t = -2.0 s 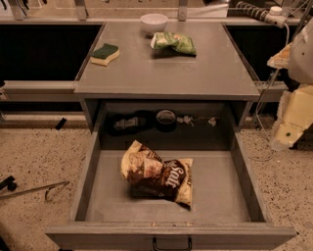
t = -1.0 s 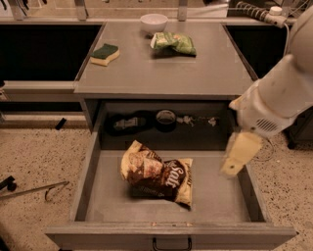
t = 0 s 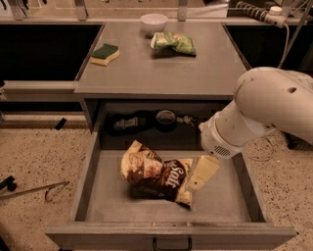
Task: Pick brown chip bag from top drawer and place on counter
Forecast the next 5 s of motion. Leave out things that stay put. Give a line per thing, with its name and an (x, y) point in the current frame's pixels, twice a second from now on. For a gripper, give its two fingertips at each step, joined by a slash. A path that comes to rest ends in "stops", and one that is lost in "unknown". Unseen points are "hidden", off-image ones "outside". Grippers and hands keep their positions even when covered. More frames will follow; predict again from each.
brown chip bag: (157, 175) (157, 175) (157, 175) (157, 175) (157, 175) (157, 176) (156, 176) (156, 164) (154, 142) (149, 130) (148, 120)
robot gripper: (191, 189)/(200, 126) (182, 192)/(191, 131) (160, 194)/(171, 137) (142, 192)/(154, 139) (133, 195)/(146, 143) (132, 189)/(142, 151) (134, 180)/(138, 165) (138, 160)/(142, 149) (134, 136)/(138, 125) (130, 126)/(134, 114) (128, 116)/(132, 104)

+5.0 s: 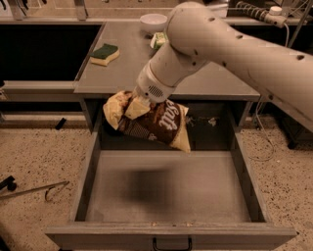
brown chip bag: (148, 120) (144, 87) (143, 55) (154, 46) (164, 36) (176, 30) (190, 33) (180, 52) (176, 62) (175, 65) (175, 65)
robot gripper: (128, 116)/(132, 104) (122, 83)/(127, 71) (121, 52)/(126, 40) (131, 42)/(136, 30) (141, 33)/(145, 21) (153, 27)/(157, 15) (167, 27)/(170, 16) (161, 46)/(164, 34) (158, 56)/(161, 45) (156, 61)/(159, 50) (156, 61)/(159, 50)

